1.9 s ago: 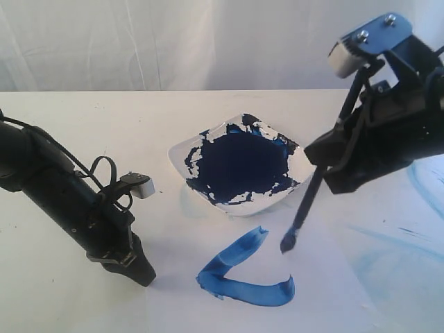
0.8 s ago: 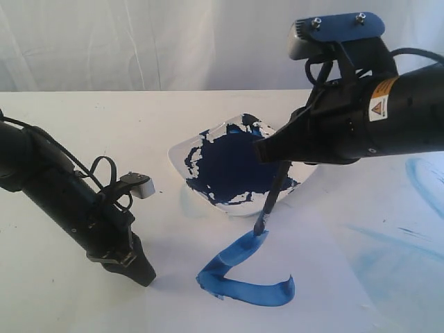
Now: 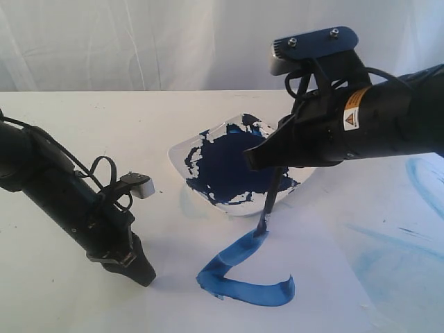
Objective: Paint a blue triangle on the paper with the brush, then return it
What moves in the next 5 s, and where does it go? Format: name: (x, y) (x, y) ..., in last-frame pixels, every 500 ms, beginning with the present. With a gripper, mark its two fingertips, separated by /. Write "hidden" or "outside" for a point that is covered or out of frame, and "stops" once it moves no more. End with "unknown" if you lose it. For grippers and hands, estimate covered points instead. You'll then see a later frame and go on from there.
black paintbrush: (282, 156) (291, 165) (303, 176) (315, 186) (324, 190) (327, 185) (337, 64) (273, 84) (271, 97) (271, 102) (278, 120)
robot's right gripper: (272, 143)/(281, 140) (281, 156)/(289, 153) (291, 164)/(300, 161) (299, 174)/(308, 171) (313, 185)/(322, 182) (315, 172)/(325, 169) outside (295, 36)/(300, 41) (295, 70)/(300, 75) (294, 78)/(298, 84) (298, 101)/(301, 107)

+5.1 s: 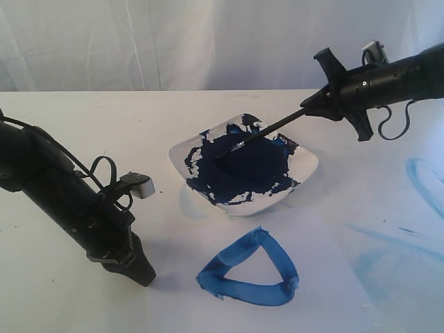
black paintbrush: (280, 124) (280, 135) (280, 142) (280, 146) stops
robot's left gripper: (151, 282)/(152, 283) (151, 282)/(152, 283) (151, 282)/(152, 283) (151, 282)/(152, 283) (151, 282)/(152, 283) (151, 282)/(152, 283) (148, 283)/(149, 284) (77, 177)/(79, 177) outside outside outside
robot's right gripper: (301, 105)/(305, 111) (301, 119)/(304, 125) (301, 129)/(307, 140) (295, 122)/(306, 146) (351, 60)/(352, 61) outside outside stops

